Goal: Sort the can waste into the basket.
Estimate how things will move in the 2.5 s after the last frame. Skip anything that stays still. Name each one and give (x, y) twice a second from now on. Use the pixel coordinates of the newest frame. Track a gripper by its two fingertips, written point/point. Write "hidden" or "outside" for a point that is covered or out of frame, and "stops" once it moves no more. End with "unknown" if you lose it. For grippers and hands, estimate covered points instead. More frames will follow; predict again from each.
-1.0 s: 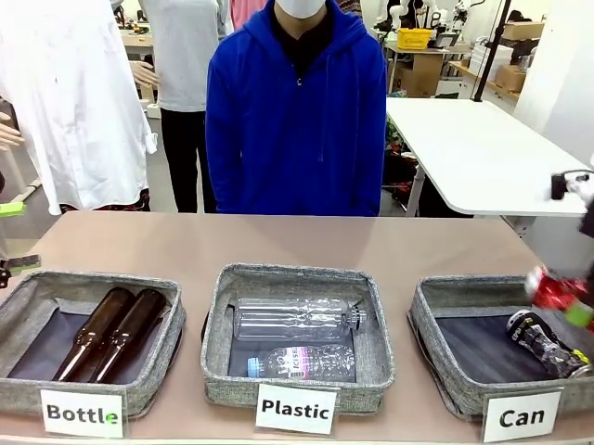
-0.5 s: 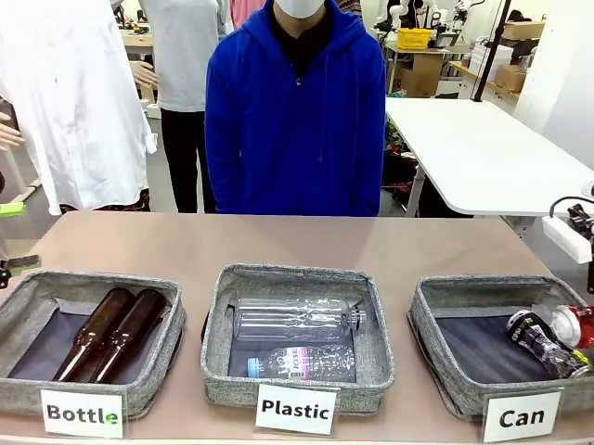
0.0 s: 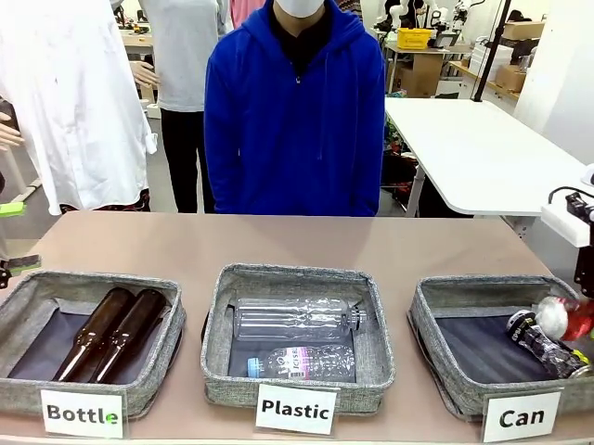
crushed red can: (572, 318) (473, 324) (477, 329) stops
robot's right gripper: (579, 306)/outside (566, 296)/outside (551, 279)/(558, 284) (535, 238)/(529, 195) (533, 216)/(533, 162) (532, 223)/(529, 170)

